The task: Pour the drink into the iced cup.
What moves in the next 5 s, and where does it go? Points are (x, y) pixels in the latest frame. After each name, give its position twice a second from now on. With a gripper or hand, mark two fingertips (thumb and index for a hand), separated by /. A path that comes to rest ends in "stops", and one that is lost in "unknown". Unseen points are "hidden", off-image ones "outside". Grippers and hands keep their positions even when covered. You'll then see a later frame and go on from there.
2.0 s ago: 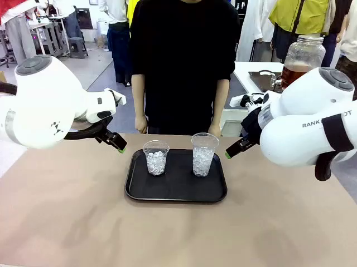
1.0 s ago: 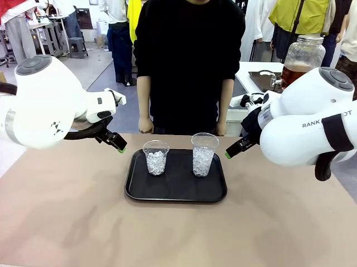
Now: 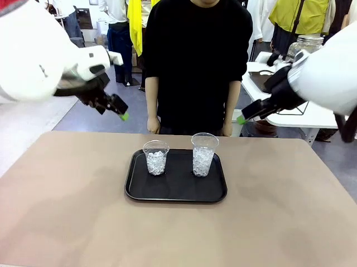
hand on the left: (158, 132)/(155, 134) (158, 132)/(155, 134) (160, 132)/(156, 134) (156, 133)/(152, 135) (151, 134)/(147, 137) (151, 134)/(147, 137) (154, 133)/(150, 136) (156, 133)/(152, 136) (157, 133)/(153, 135) stops
hand on the right: (223, 134)/(226, 137) (223, 134)/(226, 137) (223, 134)/(226, 137) (220, 135)/(224, 138) (217, 136)/(220, 138) (216, 135)/(219, 138) (217, 135)/(221, 137) (219, 135)/(223, 137) (230, 131)/(234, 133) (243, 93)/(249, 97) (224, 98)/(224, 113)
robot's left gripper: (125, 119)/(105, 112) (121, 98)/(103, 104) (122, 104)/(109, 118) (122, 106)/(108, 120) (119, 105)/(107, 121) (111, 101)/(106, 124) (109, 97)/(107, 121) (110, 93)/(108, 117) stops
robot's right gripper: (258, 118)/(238, 122) (264, 111)/(250, 102) (256, 117)/(248, 99) (254, 120)/(246, 103) (255, 123)/(249, 103) (258, 122)/(259, 97) (257, 122)/(261, 96) (257, 116)/(261, 90) stops

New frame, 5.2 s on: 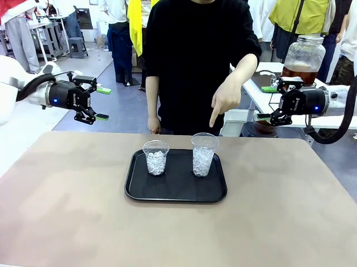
hand on the left: (159, 132)/(155, 134) (159, 131)/(155, 134) (157, 132)/(153, 134) (152, 132)/(148, 134) (148, 132)/(144, 135) (147, 132)/(143, 135) (147, 132)/(144, 135) stops
hand on the right: (213, 106)/(211, 126) (209, 111)/(207, 132) (208, 111)/(206, 133) (208, 111)/(206, 133) (206, 109)/(204, 132) (206, 109)/(205, 132) (208, 109)/(206, 132) (208, 109)/(206, 131) (208, 109)/(206, 132) (208, 109)/(205, 132) (209, 113)/(207, 132)
robot's right gripper: (257, 117)/(261, 91) (257, 117)/(261, 91) (257, 117)/(261, 91) (256, 112)/(263, 93) (254, 113)/(261, 106) (254, 113)/(261, 106) (247, 116)/(253, 120) (232, 131)/(238, 144) (231, 136)/(237, 149) (231, 136)/(237, 149) (225, 138)/(228, 152)

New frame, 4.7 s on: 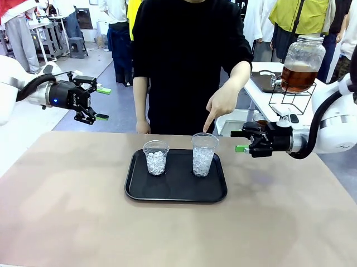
tall clear plastic cup with ice: (204, 155) (204, 155) (204, 155) (204, 155) (204, 155) (204, 155) (204, 155) (202, 154) (201, 154) (205, 138) (209, 121)
hand on the right: (208, 109)/(204, 132) (210, 116)/(209, 133) (213, 124)/(214, 133) (216, 131)/(219, 134) (216, 133)/(219, 136) stops
robot's right gripper: (230, 135)/(234, 149) (222, 140)/(225, 155) (217, 144)/(220, 158) (211, 146)/(214, 160) (207, 148)/(210, 162) (201, 148)/(204, 162) (195, 147)/(197, 161) (192, 148)/(194, 159) (192, 149)/(193, 158) (199, 121)/(202, 129) (199, 99)/(203, 105)

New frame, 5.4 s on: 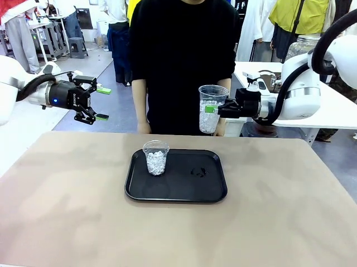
hand on the left: (150, 133)/(146, 136) (150, 133)/(146, 135) (150, 132)/(146, 135) (152, 132)/(148, 135) (153, 132)/(150, 134) (160, 131)/(156, 134) (158, 131)/(154, 134) (156, 131)/(152, 134) (154, 131)/(150, 134) stops
hand on the right: (214, 134)/(218, 137) (210, 125)/(215, 132) (199, 80)/(222, 73) (194, 86)/(230, 83) (196, 95)/(228, 97) (196, 96)/(226, 98) (196, 95)/(226, 98) (196, 95)/(226, 98) (196, 96)/(225, 99) (194, 95)/(224, 98) (193, 95)/(222, 97)
robot's right gripper: (200, 102)/(203, 108) (200, 102)/(203, 108) (200, 102)/(203, 108) (200, 102)/(203, 108) (200, 102)/(203, 108) (200, 102)/(203, 108) (200, 102)/(203, 108) (200, 102)/(203, 108) (202, 102)/(206, 110) (217, 103)/(223, 111) (238, 114)/(245, 124)

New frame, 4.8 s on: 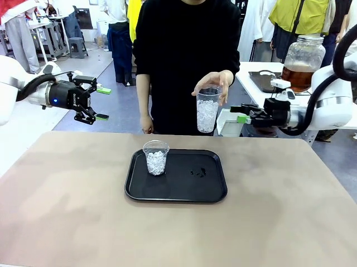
tall clear plastic cup with ice: (208, 108) (208, 109) (209, 108) (210, 107) (214, 105) (233, 98) (252, 94) (260, 95) (262, 95) (263, 93) (266, 94)
hand on the left: (152, 131)/(149, 134) (151, 131)/(148, 134) (151, 132)/(147, 134) (151, 132)/(147, 135) (187, 120)/(193, 129) (239, 102)/(238, 109) (261, 88)/(260, 93) (276, 75)/(278, 73) (274, 75)/(278, 73) (278, 75)/(283, 71) (280, 76)/(284, 71)
hand on the right: (192, 94)/(223, 97) (193, 95)/(222, 98) (194, 96)/(222, 97) (197, 94)/(223, 96) (205, 94)/(226, 97) (225, 89)/(240, 89) (247, 88)/(257, 86) (259, 93)/(263, 87) (262, 91)/(265, 85) (263, 90)/(267, 84) (264, 92)/(268, 85)
robot's right gripper: (229, 110)/(236, 118) (245, 118)/(251, 129) stops

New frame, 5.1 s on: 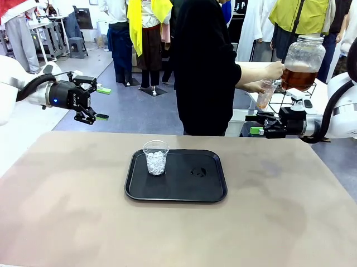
tall clear plastic cup with ice: (266, 94) (266, 94) (266, 94) (266, 94) (266, 94) (266, 94) (266, 94) (266, 94) (262, 93) (252, 97) (244, 82)
hand on the left: (280, 76)/(284, 71) (281, 77)/(286, 73) (282, 78)/(286, 74) (282, 78)/(287, 75) (282, 78)/(286, 75) (281, 78)/(286, 75) (280, 78)/(284, 73) (274, 77)/(278, 73) (275, 77)/(278, 74) (264, 90)/(266, 96) (242, 116)/(243, 122)
hand on the right: (264, 92)/(268, 86) (264, 91)/(268, 86) (264, 91)/(268, 86) (264, 91)/(268, 86) (264, 91)/(268, 86) (264, 91)/(268, 86) (264, 91)/(268, 86) (264, 91)/(268, 86) (261, 90)/(265, 85) (249, 91)/(257, 87) (247, 78)/(250, 73)

